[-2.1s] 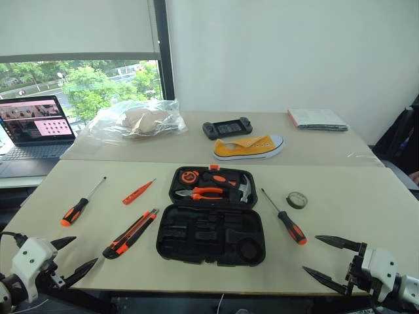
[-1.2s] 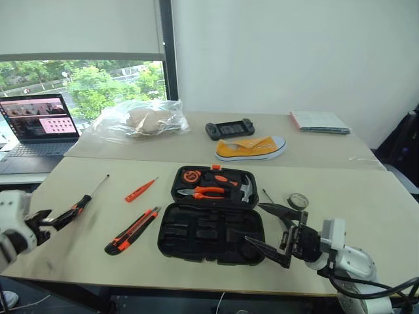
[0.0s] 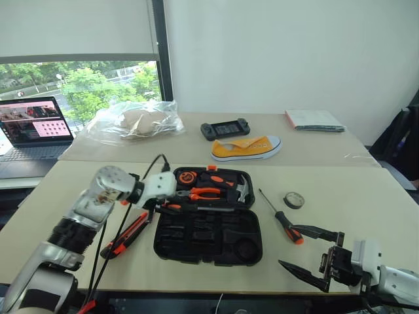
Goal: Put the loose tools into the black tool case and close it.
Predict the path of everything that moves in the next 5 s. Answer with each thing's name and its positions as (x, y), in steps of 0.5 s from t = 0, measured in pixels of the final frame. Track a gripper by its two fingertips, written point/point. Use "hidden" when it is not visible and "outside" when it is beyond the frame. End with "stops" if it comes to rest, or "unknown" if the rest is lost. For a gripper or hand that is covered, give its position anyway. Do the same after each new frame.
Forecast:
black and orange screwdriver: (192, 208) (194, 214) (199, 211) stops
black and orange screwdriver: (283, 220) (286, 221) (290, 222) (293, 223) (292, 223) (290, 222) (295, 219) (288, 205) (228, 209) (227, 219) (225, 220)
orange voltage tester pen: (136, 193) hidden hidden hidden (145, 190) (142, 191) (145, 190) (143, 189) stops
orange and black utility knife: (128, 235) (130, 234) (135, 232) (138, 231) (137, 232) (133, 233) (137, 231) (136, 231) stops
roll of black tape: (294, 200) (296, 201) (300, 202) (303, 204) (302, 203) (300, 202) (304, 203) (303, 202) (299, 201) hidden hidden
left gripper: (178, 205)/(179, 213) (184, 210)/(185, 218) (192, 207)/(193, 215) (199, 207)/(199, 213) (185, 204)/(185, 217) (151, 202)/(154, 228) (146, 207)/(150, 237) (147, 203)/(153, 233) (147, 209)/(154, 238) stops
right gripper: (289, 226)/(278, 260) (287, 227)/(275, 260) (284, 228)/(272, 262) (283, 228)/(271, 263) (303, 236)/(286, 265) (332, 245)/(309, 263) (311, 217)/(293, 229) (298, 209)/(290, 216) (239, 204)/(236, 216) (237, 211)/(234, 226) (237, 212)/(235, 228)

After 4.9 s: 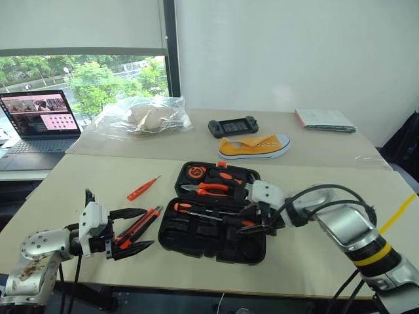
orange voltage tester pen: (142, 189) (139, 190) (138, 190) (142, 189) (144, 187) (141, 188) (153, 182) (192, 219) (193, 220) stops
left gripper: (147, 211)/(155, 241) (141, 211)/(149, 241) (124, 214)/(133, 242) (92, 214)/(110, 231) (101, 196)/(120, 206) (139, 185)/(151, 193) (153, 179)/(158, 184) (185, 213)/(187, 223) (190, 212)/(191, 220) (194, 210)/(196, 217) (198, 215)/(199, 220)
right gripper: (239, 212)/(236, 232) (230, 214)/(229, 221) (221, 217)/(221, 224) (250, 205)/(246, 224) (272, 195)/(258, 220) (276, 190)/(259, 214) (280, 194)/(263, 218) (285, 206)/(270, 234) (284, 208)/(268, 236) (283, 210)/(267, 238) (281, 210)/(265, 238)

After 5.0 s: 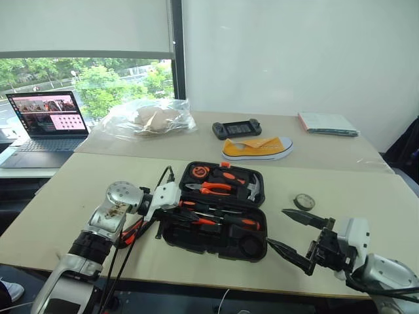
orange and black utility knife: (140, 226) (140, 226) (139, 226) (136, 228) (144, 224) (137, 223) (185, 227) (201, 235) (201, 238) (205, 241) (206, 243)
left gripper: (198, 215)/(199, 220) (200, 215)/(199, 218) (199, 215)/(198, 218) (132, 205)/(140, 218) (99, 220)/(115, 236) (134, 220)/(146, 230) (178, 219)/(179, 241) (192, 228)/(191, 243) (196, 227)/(193, 242) (203, 229)/(202, 235) (205, 232)/(204, 236)
right gripper: (281, 210)/(265, 238) (278, 209)/(261, 235) (278, 208)/(261, 234) (280, 209)/(264, 239) (268, 215)/(256, 248) (264, 215)/(253, 250) (274, 219)/(263, 253) (276, 222)/(264, 256) (277, 221)/(264, 254) (276, 219)/(262, 251) (276, 220)/(262, 250)

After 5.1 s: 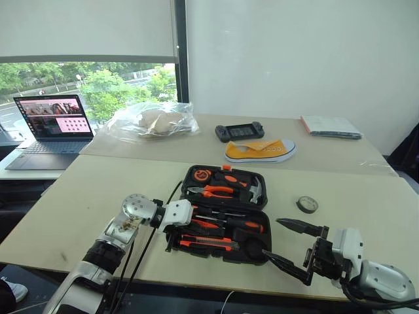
black and orange screwdriver: (233, 223) (233, 224) (233, 223) (233, 223) (231, 223) (235, 223) (236, 224) (235, 224) (233, 227) (233, 232) (233, 231)
orange voltage tester pen: (198, 224) (198, 224) (198, 224) (198, 225) (196, 225) (199, 224) (200, 224) (199, 224) (197, 228) (197, 233) (197, 233)
orange and black utility knife: (206, 243) (206, 243) (205, 243) (205, 244) (203, 244) (207, 243) (208, 243) (207, 244) (206, 248) (205, 254) (205, 253)
roll of black tape: (307, 205) (308, 205) (307, 204) (306, 204) (288, 208) (257, 240) (260, 249) (258, 250) (258, 254) (258, 259) (259, 259)
left gripper: (205, 232)/(204, 237) (192, 204)/(191, 221) (178, 195)/(182, 218) (177, 194)/(181, 221) (176, 199)/(181, 227) (174, 206)/(178, 236) (175, 205)/(177, 231) (170, 194)/(174, 203) (175, 200)/(175, 203) (175, 208)/(175, 213) (180, 201)/(180, 205)
right gripper: (276, 220)/(262, 250) (325, 232)/(305, 254) (327, 220)/(308, 235) (310, 201)/(298, 212) (289, 210)/(285, 215) (259, 244)/(256, 250) (265, 245)/(262, 252) (272, 211)/(269, 216) (267, 211)/(267, 215) (267, 219)/(267, 224) (264, 211)/(264, 215)

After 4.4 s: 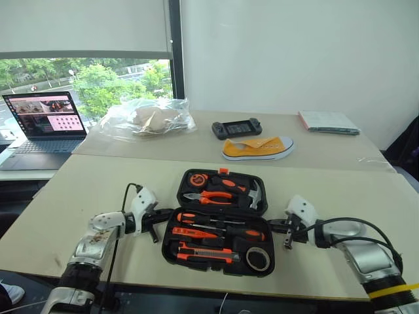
black and orange screwdriver: (233, 232) (233, 231) (234, 231) (232, 227) (230, 223) hidden hidden hidden hidden hidden hidden
roll of black tape: (258, 259) (258, 259) (259, 259) (257, 254) (259, 250) (264, 252) hidden hidden hidden hidden hidden
black tool case: (219, 224) (220, 223) (220, 223) (219, 217) (221, 219) (226, 238) (228, 241) (224, 236) (222, 226) (220, 223) (219, 223)
left gripper: (174, 210)/(174, 215) (179, 202)/(179, 207) (185, 195)/(185, 199) (180, 187)/(181, 191) (172, 194)/(172, 200) (166, 209)/(166, 216) (169, 205)/(170, 211) (182, 204)/(182, 209) (191, 192)/(191, 195) (212, 200)/(212, 203) (217, 203)/(217, 206)
right gripper: (267, 221)/(267, 226) (264, 212)/(264, 217) (261, 204)/(261, 208) (260, 195)/(260, 200) (270, 199)/(269, 207) (287, 229)/(284, 240) (281, 256)/(278, 264) (262, 264)/(261, 269) (269, 260)/(267, 263) (255, 255)/(253, 258) (246, 248)/(245, 252)

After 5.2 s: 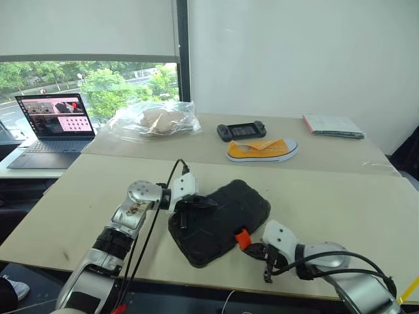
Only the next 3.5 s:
right gripper: (243, 246)/(242, 250) (255, 251)/(254, 254) (258, 250)/(256, 252) (250, 245)/(249, 248) (242, 240)/(241, 243) (235, 235)/(235, 239) stops

